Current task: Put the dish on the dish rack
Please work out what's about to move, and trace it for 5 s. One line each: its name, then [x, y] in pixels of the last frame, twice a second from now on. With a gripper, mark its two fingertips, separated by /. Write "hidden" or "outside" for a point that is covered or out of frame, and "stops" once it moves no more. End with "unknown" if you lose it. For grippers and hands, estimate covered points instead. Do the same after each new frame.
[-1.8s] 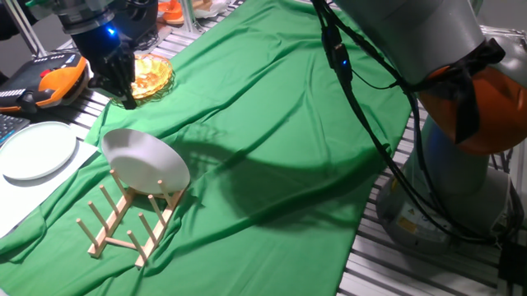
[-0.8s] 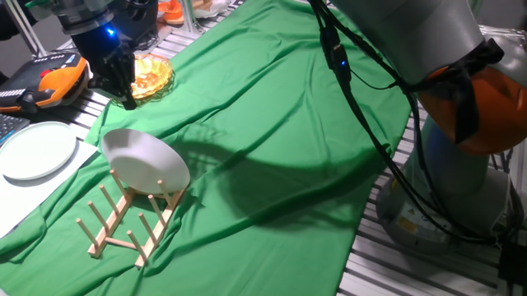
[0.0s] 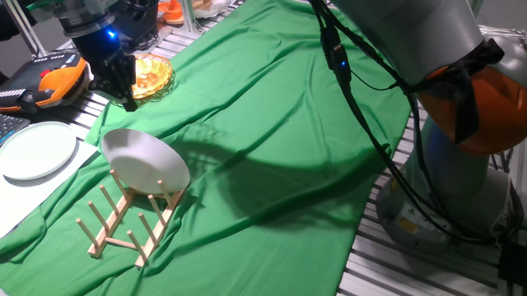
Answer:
black robot gripper: [129, 110]/[133, 109] [135, 108]/[139, 106] [140, 106]/[144, 104] [144, 104]/[148, 103] [150, 107]/[154, 105] stops

